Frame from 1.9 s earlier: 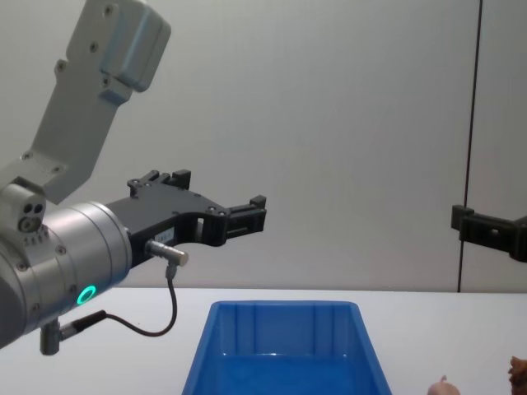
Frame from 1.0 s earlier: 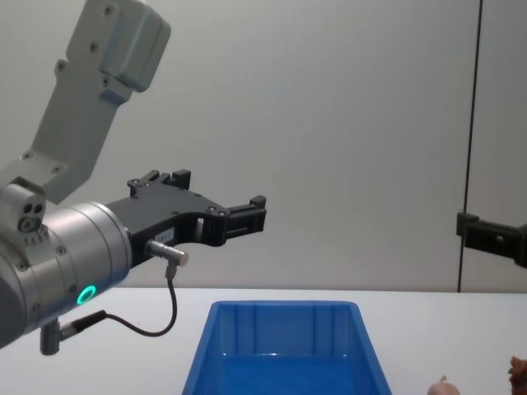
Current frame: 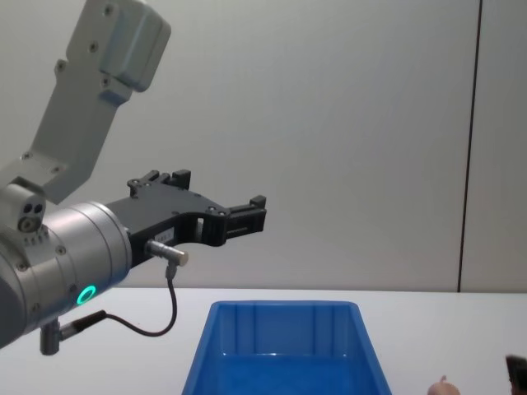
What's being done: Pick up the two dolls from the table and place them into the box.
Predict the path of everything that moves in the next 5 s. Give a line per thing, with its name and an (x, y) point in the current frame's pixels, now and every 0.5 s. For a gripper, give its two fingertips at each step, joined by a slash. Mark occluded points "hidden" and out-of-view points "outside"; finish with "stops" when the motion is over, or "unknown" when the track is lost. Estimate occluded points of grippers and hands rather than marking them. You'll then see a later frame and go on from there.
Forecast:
brown toy lion: (521, 382) (521, 382) (521, 382) (518, 381) (514, 343) (452, 351) (374, 372) (296, 393) hidden hidden hidden
robot's right gripper: (510, 369)/outside outside outside outside outside (472, 295)/(491, 291) (370, 271)/(388, 266) (278, 302)/(317, 288) (278, 298)/(341, 274) (345, 314)/(407, 290) (396, 349)/(459, 325)

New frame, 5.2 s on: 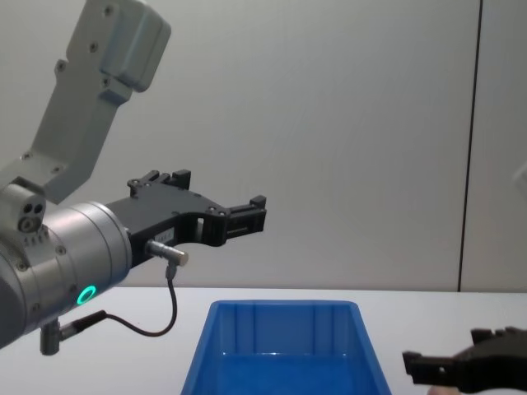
pink toy pig: (445, 391) (445, 391) (445, 391) (442, 390) (451, 372) (440, 314) (380, 265) (338, 295) (320, 365) (316, 379) (316, 379)
robot's right gripper: (408, 368)/(471, 344) outside/(486, 382) outside outside outside (439, 339)/(463, 331) (377, 286)/(400, 277) (304, 300)/(328, 289) (267, 313)/(319, 289) (318, 294)/(375, 268) (384, 304)/(439, 278)

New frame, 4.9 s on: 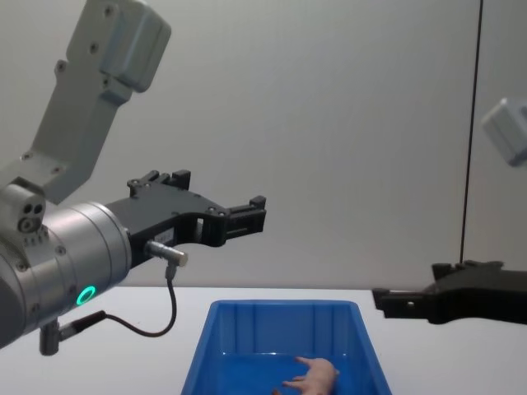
blue ball: hidden hidden hidden hidden hidden hidden hidden hidden hidden (200, 281) (273, 354)
robot's left gripper: (183, 177)/(253, 202) (151, 192)/(221, 223) (78, 253)/(149, 287) (39, 323)/(111, 356) (54, 363)/(121, 390) (71, 393)/outside outside outside (119, 368)/(144, 378) (185, 274)/(206, 283) (251, 243)/(302, 264)
robot's right gripper: (376, 303)/(432, 277) (403, 307)/(458, 281) (411, 309)/(465, 282) stops

